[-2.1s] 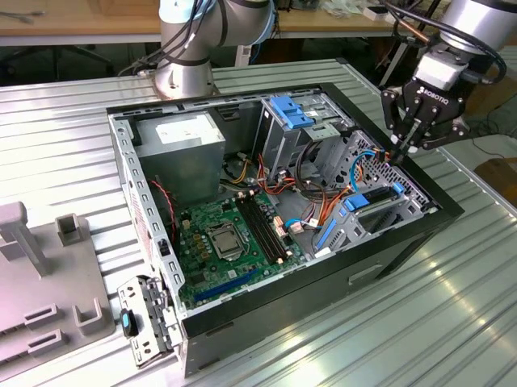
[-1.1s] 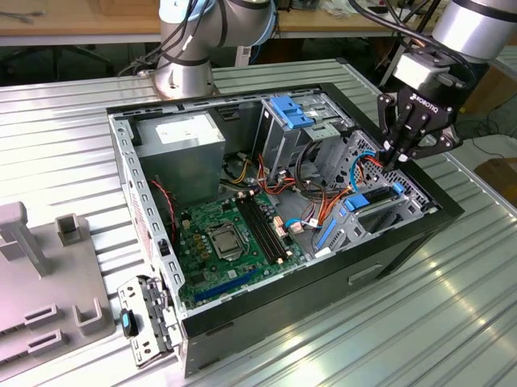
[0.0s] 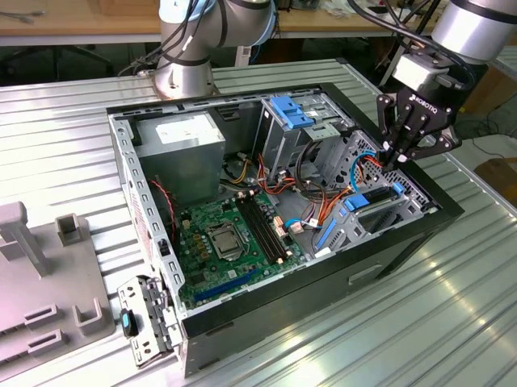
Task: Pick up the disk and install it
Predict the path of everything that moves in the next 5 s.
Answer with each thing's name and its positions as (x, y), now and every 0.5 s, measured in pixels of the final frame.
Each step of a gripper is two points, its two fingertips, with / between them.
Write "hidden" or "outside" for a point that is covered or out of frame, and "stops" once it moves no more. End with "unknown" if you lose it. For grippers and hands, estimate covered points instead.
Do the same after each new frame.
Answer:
black SATA power connector: (386, 169) (386, 171) (387, 173) (387, 174) (385, 177) (384, 179) (383, 180) stops
gripper: (389, 162)/(392, 165) (389, 162)/(392, 165) (389, 163)/(392, 166) (392, 167)/(395, 170) (390, 168)/(393, 171) (387, 171)/(390, 174) (386, 172)/(389, 175) (384, 173)/(387, 176) stops

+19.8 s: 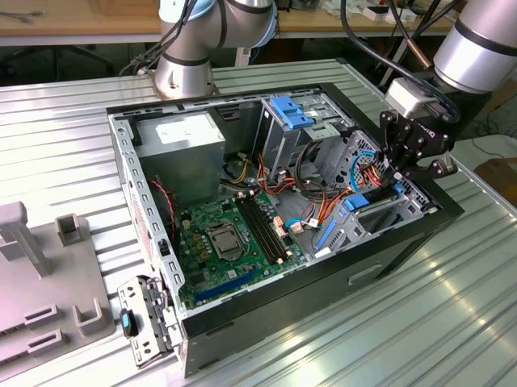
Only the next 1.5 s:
gripper: (389, 179)/(389, 179) (392, 174)/(392, 175) (403, 159)/(404, 160) (405, 157)/(405, 158)

